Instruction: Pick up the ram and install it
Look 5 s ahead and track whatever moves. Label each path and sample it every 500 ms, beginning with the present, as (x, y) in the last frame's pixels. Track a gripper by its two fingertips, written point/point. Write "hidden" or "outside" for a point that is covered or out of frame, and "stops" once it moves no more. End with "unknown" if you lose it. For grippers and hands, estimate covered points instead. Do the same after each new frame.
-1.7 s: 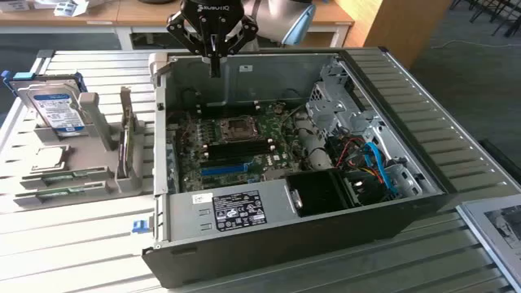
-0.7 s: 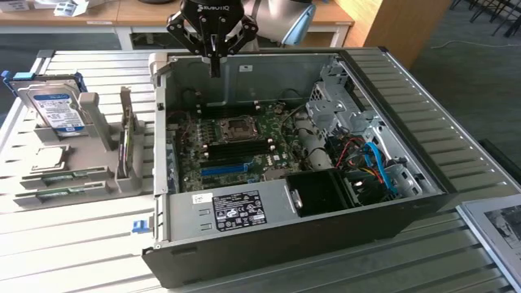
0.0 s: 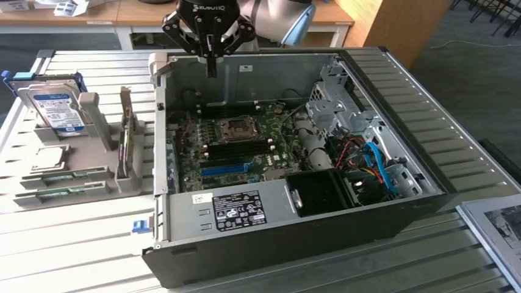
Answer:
black two-finger gripper: (209, 77)/(214, 77) (204, 77)/(209, 77) (199, 77)/(204, 77) (194, 78)/(198, 78) (188, 78)/(192, 78) (181, 78)/(186, 78) (174, 78)/(179, 78) (168, 79)/(172, 79) (161, 79)/(166, 79) (154, 80)/(159, 80) (147, 80)/(152, 80)

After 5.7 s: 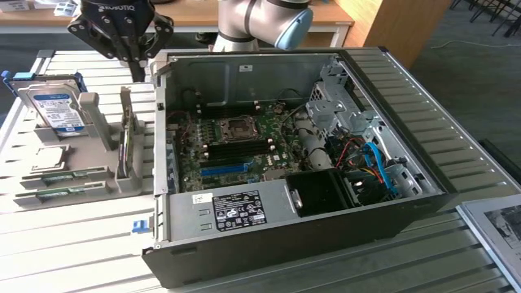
black two-finger gripper: (137, 81)/(142, 81) (126, 82)/(131, 81) (116, 82)/(122, 82) (107, 83)/(113, 82) (96, 83)/(102, 83) (86, 84)/(92, 83) (77, 85)/(83, 84) (64, 85)/(71, 84) (51, 86)/(58, 85) (40, 86)/(47, 86) (34, 87)/(40, 86)

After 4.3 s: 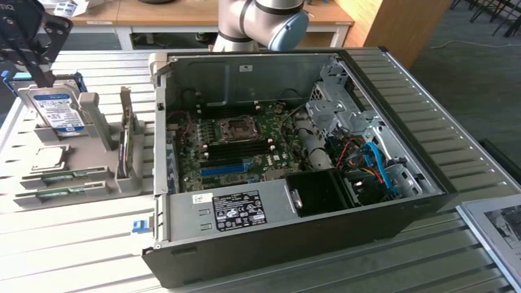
black two-finger gripper: (43, 86)/(50, 85) (36, 87)/(43, 86) (30, 87)/(36, 86) (23, 87)/(30, 87) (17, 88)/(23, 87) (13, 88)/(20, 87) stops

